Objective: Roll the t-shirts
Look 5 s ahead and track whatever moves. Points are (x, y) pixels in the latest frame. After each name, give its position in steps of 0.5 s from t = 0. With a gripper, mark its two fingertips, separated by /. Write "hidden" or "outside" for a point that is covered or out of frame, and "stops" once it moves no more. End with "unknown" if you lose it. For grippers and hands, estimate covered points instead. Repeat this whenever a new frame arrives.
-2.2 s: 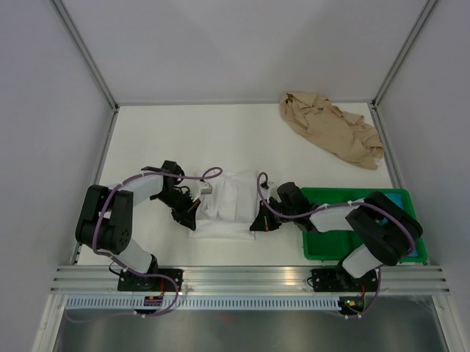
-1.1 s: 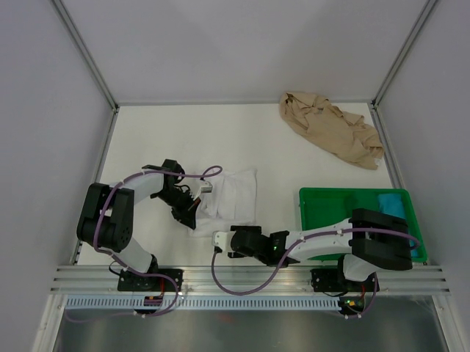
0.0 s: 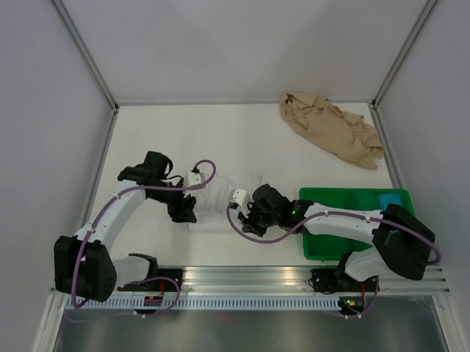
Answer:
white t-shirt: (224, 205) (227, 209) (227, 210) (225, 214) (222, 220) (221, 219) (221, 226) (227, 224) (229, 221) (231, 217) (232, 215)
robot's left gripper: (195, 208)/(197, 221) (199, 213)/(199, 232) (200, 217)/(199, 236) (196, 236)/(196, 236) (191, 243)/(191, 243) (191, 243)/(191, 243) (191, 245)/(191, 245) (197, 234)/(196, 242) (200, 215)/(201, 231) (202, 227)/(202, 227) (202, 226)/(202, 226)
robot's right gripper: (243, 230)/(243, 230) (244, 235)/(244, 235) (245, 236)/(245, 236) (246, 241)/(246, 241) (248, 248)/(252, 237) (242, 246)/(244, 242) (242, 254)/(242, 254) (251, 250)/(251, 250) (254, 248)/(254, 248) (256, 236)/(262, 231) (245, 239)/(249, 229)

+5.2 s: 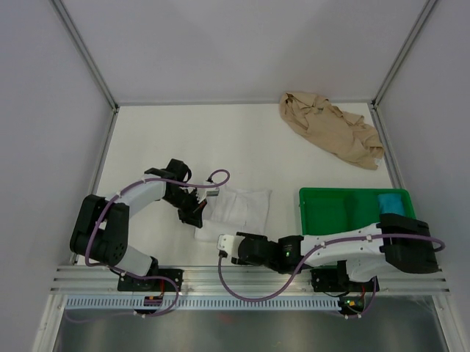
white t-shirt: (233, 215) (232, 213) (229, 210) (229, 208) (232, 205) (233, 206) (229, 212) (223, 221) (219, 227) stops
robot's left gripper: (202, 226)/(202, 226) (202, 227)/(202, 227) (196, 212)/(200, 222) (202, 208)/(205, 223) (208, 218)/(208, 235) (212, 221)/(212, 231) (199, 233)/(199, 234) (187, 244)/(187, 246) (187, 242)/(187, 244) stops
robot's right gripper: (245, 251)/(247, 239) (253, 241)/(254, 239) (255, 233)/(255, 233) (253, 229)/(253, 229) (255, 229)/(255, 229) (257, 231)/(257, 231) (251, 233)/(251, 233) (243, 240)/(244, 233) (250, 208)/(255, 198) (248, 212)/(265, 191) (244, 246)/(254, 225)

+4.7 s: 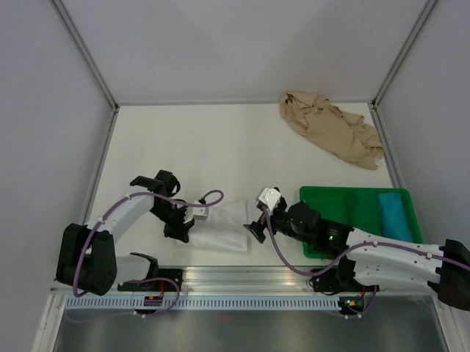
robot's left gripper: (188, 239)/(188, 241) (189, 239)/(188, 241) (189, 241)/(189, 242) (188, 245)/(188, 246) (189, 231)/(189, 245) (191, 241)/(191, 241) (194, 235)/(194, 235) (194, 235)/(194, 235) (194, 234)/(194, 234) (193, 232)/(193, 238) (198, 223)/(200, 227)
robot's right gripper: (243, 225)/(257, 203) (242, 255)/(251, 232) (239, 255)/(245, 234) (241, 246)/(241, 246) (241, 251)/(241, 251) (243, 253)/(243, 253) (251, 246)/(255, 241) (248, 242)/(254, 230) (241, 246)/(247, 235) (248, 244)/(248, 244) (246, 241)/(246, 241)

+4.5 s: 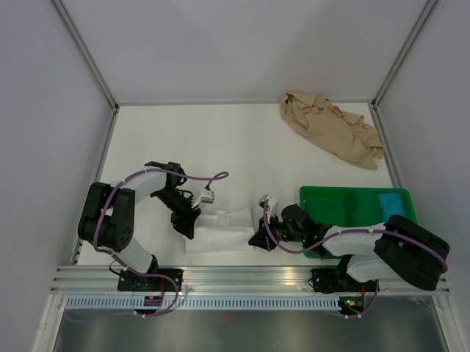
white t-shirt: (221, 231) (220, 230) (219, 230) (218, 230) (218, 229) (216, 229) (214, 228) (214, 228) (211, 233) (213, 233) (215, 232)
robot's left gripper: (193, 231)/(193, 238) (199, 224)/(199, 227) (200, 226)/(200, 226) (199, 226)/(199, 226) (199, 225)/(199, 225) (197, 226)/(197, 226) (197, 226)/(197, 226) (194, 222)/(196, 228) (189, 202)/(193, 218) (196, 219)/(197, 242) (191, 231)/(192, 254)
robot's right gripper: (248, 243)/(248, 243) (246, 241)/(246, 241) (245, 231)/(253, 221) (240, 230)/(240, 230) (244, 233)/(244, 233) (240, 231)/(248, 219) (242, 245)/(243, 229) (242, 235)/(242, 235) (238, 242)/(238, 242) stops

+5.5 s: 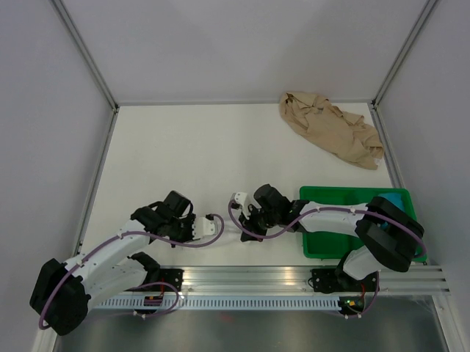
white t-shirt: (216, 232) (213, 234) (211, 234) (210, 237) (214, 240) (217, 246) (216, 246) (215, 244) (219, 238) (220, 235) (218, 234)
robot's left gripper: (190, 239)/(190, 239) (182, 240)/(182, 240) (182, 241)/(182, 241) (183, 243)/(183, 243) (187, 225)/(184, 244) (190, 240)/(190, 240) (189, 237)/(189, 237) (189, 237)/(189, 237) (191, 229)/(191, 229) stops
robot's right gripper: (242, 239)/(242, 239) (244, 243)/(249, 220) (238, 251)/(238, 226) (234, 243)/(234, 243) (239, 252)/(239, 252) (241, 253)/(241, 253) (244, 252)/(247, 241) (241, 247)/(241, 247) (249, 239)/(249, 239) (250, 232)/(253, 231) (236, 238)/(248, 216)

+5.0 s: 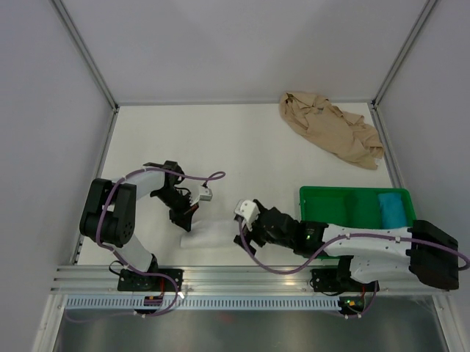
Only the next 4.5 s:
white t-shirt: (217, 234) (217, 234) (217, 234) (217, 233) (220, 234) (223, 238) (225, 239) (228, 237) (233, 236) (234, 236)
robot's left gripper: (190, 230)/(190, 230) (190, 228)/(190, 228) (190, 226)/(190, 226) (189, 212)/(190, 216) (184, 201)/(186, 206) (181, 203)/(186, 216) (194, 220)/(193, 242) (195, 228)/(194, 242) (195, 228)/(194, 241) (184, 218)/(188, 235)
robot's right gripper: (236, 242)/(247, 219) (214, 249)/(214, 223) (221, 242)/(221, 218) (221, 244)/(223, 227) (223, 243)/(227, 233) (228, 249)/(232, 241) (227, 249)/(231, 239) (232, 246)/(239, 229) (237, 249)/(247, 228) (225, 249)/(236, 229)

